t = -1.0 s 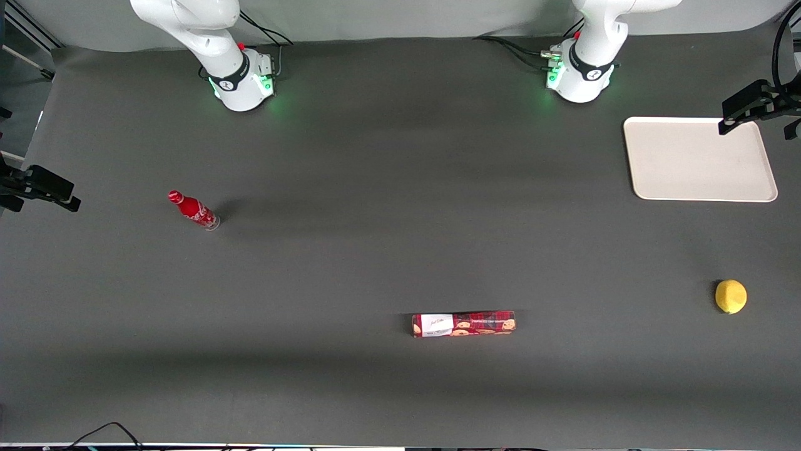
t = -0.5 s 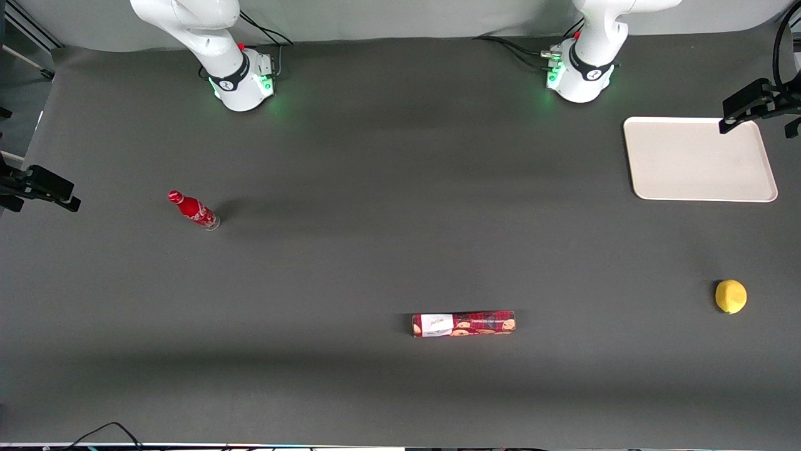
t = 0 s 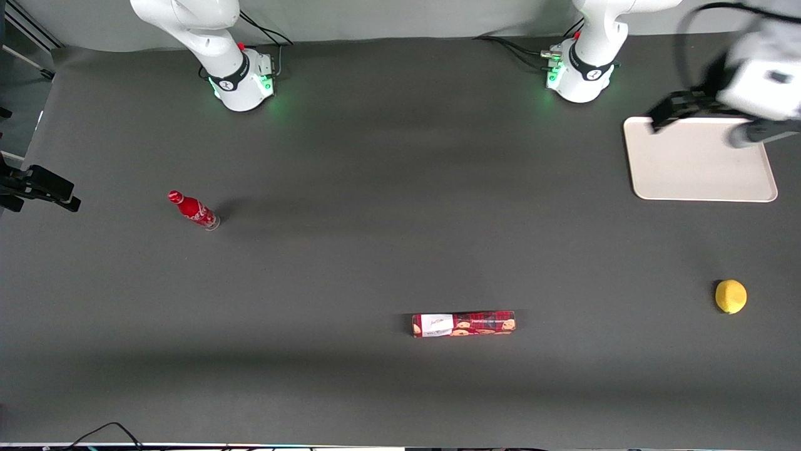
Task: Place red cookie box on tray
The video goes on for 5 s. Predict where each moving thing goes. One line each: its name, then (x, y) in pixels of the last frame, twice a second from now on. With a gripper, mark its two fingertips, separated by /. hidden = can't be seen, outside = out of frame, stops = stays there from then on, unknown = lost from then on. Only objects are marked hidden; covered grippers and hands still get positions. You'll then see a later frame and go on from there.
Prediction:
red cookie box: (463, 324) (463, 324) (463, 324) (463, 324) (463, 324) (464, 321) (470, 319) (494, 301) (604, 217) (743, 143) (766, 134)
gripper: (656, 130)/(709, 113) (548, 196)/(577, 160) (511, 263)/(523, 224) (488, 303)/(494, 265) (470, 333)/(478, 298) (460, 329)/(470, 299) (464, 324)/(466, 318) (495, 307)/(497, 302) (596, 223)/(602, 218) (733, 147)/(741, 145) (766, 125)/(773, 124)

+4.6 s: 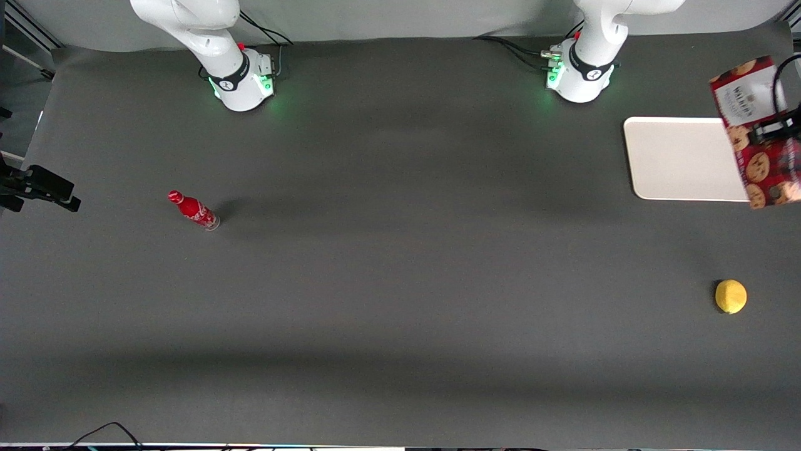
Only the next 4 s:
gripper: (747, 139)/(755, 137) (766, 128)/(773, 127) (773, 138)/(779, 137) (767, 139)/(773, 139) (760, 135)/(765, 135) (771, 144)/outside outside outside (695, 131)/(753, 132)

